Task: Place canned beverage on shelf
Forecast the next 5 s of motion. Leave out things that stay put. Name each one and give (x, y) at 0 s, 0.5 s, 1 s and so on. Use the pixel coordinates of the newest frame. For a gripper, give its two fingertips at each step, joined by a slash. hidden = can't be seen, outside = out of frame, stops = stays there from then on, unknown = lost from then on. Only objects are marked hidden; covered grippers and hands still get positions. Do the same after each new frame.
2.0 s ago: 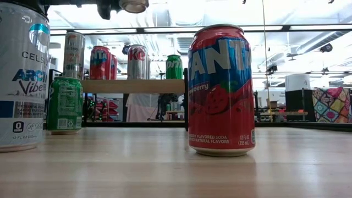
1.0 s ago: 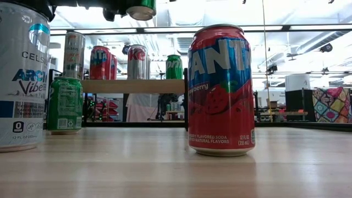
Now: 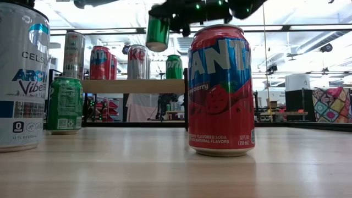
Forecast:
green Sprite can: (159, 28) (167, 47) (172, 58) (172, 60) stops
robot's right gripper: (150, 13)/(156, 22) (157, 33)/(163, 40) (162, 47)/(169, 51) (161, 51)/(169, 56) (161, 52)/(169, 57) (161, 53)/(169, 57) (161, 53)/(169, 58) (162, 53)/(170, 58) (162, 55)/(171, 59) (161, 54)/(169, 58) (160, 53)/(170, 59)

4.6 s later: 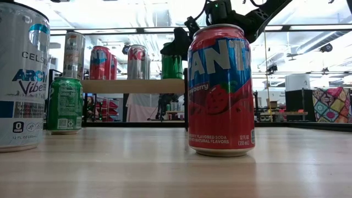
robot's right gripper: (161, 53)/(169, 57) (160, 53)/(171, 59) (162, 34)/(172, 43) (157, 13)/(166, 27) (164, 39)/(164, 40) (169, 51)/(170, 51) (171, 60)/(172, 60) (170, 59)/(171, 59) (170, 57)/(170, 57) (172, 58)/(172, 58) (172, 59)/(173, 59)

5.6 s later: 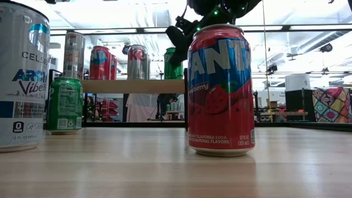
robot's left gripper: outside outside outside outside outside outside outside outside outside outside (50, 15)/outside
robot's right gripper: (170, 62)/(170, 62) (170, 64)/(171, 64) (171, 65)/(171, 65) (169, 63)/(169, 63) (164, 41)/(165, 41) (183, 27)/(183, 27) (208, 20)/(208, 20) (224, 14)/(223, 15) (233, 16)/(232, 16) (235, 19)/(234, 19) (241, 8)/(240, 9)

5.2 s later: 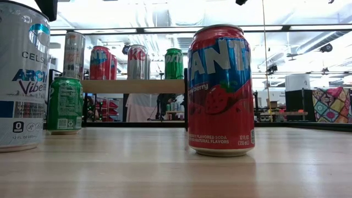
white Celsius Arctic Vibe can: (18, 77) (18, 77) (19, 78) (19, 78) (24, 76) (36, 50) (74, 33) (103, 24) (107, 24) (111, 23) (112, 23)
robot's left gripper: (51, 19)/outside (51, 18)/outside (46, 39)/outside (47, 58)/outside (46, 58)/(0, 54) (55, 33)/(6, 22) (85, 5)/(46, 0) outside outside stops
robot's right gripper: (240, 5)/(239, 5) (239, 5)/(239, 5) (239, 5)/(239, 5) (238, 3)/(237, 4) (236, 2)/(236, 2) outside outside outside outside outside outside/(137, 18)

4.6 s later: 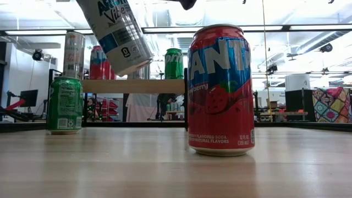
white Celsius Arctic Vibe can: (112, 23) (112, 23) (117, 22) (130, 19) (130, 20) (129, 16) (130, 16) (131, 16) (140, 24) (151, 33) (159, 40)
robot's right gripper: outside outside/(135, 17) outside/(123, 20) outside/(120, 25) (126, 2)/(120, 20) (125, 6)/(122, 21) outside/(124, 6) outside/(123, 14) (131, 16)/(140, 24) (143, 31)/(151, 39) (151, 38)/(160, 46)

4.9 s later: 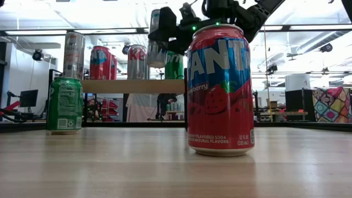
white Celsius Arctic Vibe can: (158, 38) (159, 44) (160, 50) (161, 52) stops
robot's right gripper: (150, 38)/(159, 45) (149, 46)/(159, 53) (151, 50)/(161, 55) (151, 51)/(161, 57) (152, 54)/(163, 58) (151, 53)/(164, 59) (152, 50)/(165, 56) (153, 43)/(166, 49) (156, 31)/(168, 38) (159, 12)/(172, 21) outside/(177, 7)

